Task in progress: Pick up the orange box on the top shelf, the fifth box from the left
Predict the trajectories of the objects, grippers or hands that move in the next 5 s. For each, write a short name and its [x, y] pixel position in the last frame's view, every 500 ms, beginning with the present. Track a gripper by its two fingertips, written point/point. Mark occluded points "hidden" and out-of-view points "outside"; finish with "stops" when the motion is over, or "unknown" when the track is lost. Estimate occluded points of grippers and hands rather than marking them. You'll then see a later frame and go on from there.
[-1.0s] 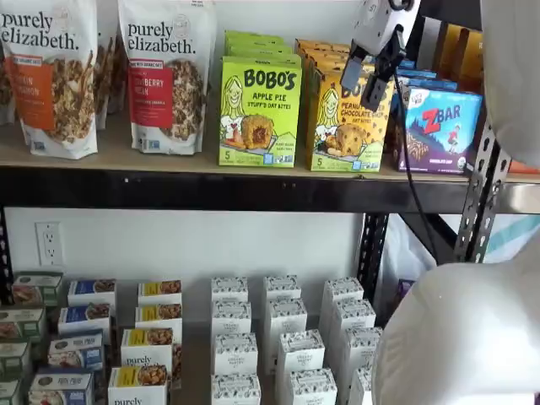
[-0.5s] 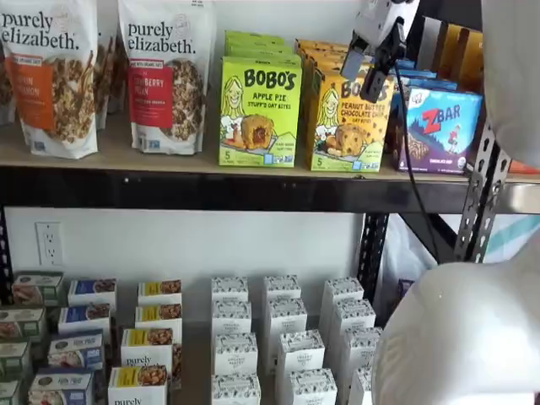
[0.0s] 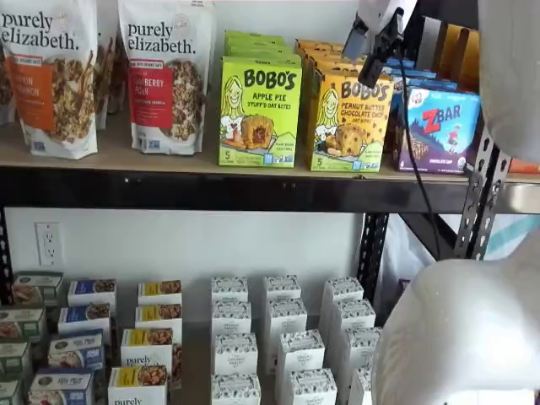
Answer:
robot gripper: [366, 84]/[349, 59] [373, 82]/[357, 56] [377, 92]/[359, 66] [378, 103]/[360, 77] [379, 109]/[361, 83] [379, 111]/[362, 85] [377, 112]/[363, 88] [376, 111]/[365, 91] [375, 110]/[366, 92] [375, 107]/[367, 89] [375, 103]/[367, 86]

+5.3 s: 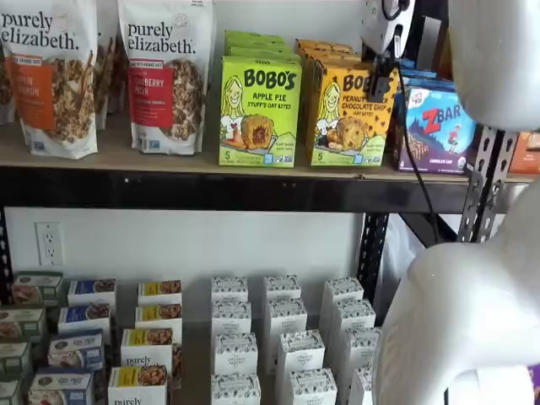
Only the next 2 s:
orange Bobo's peanut butter chocolate chip box: [352, 113] [354, 109] [367, 116] [381, 132] [394, 147]
robot gripper: [375, 101]/[367, 84] [380, 97]/[371, 80] [395, 102]/[386, 85] [412, 115]/[401, 97] [426, 129]/[414, 111]

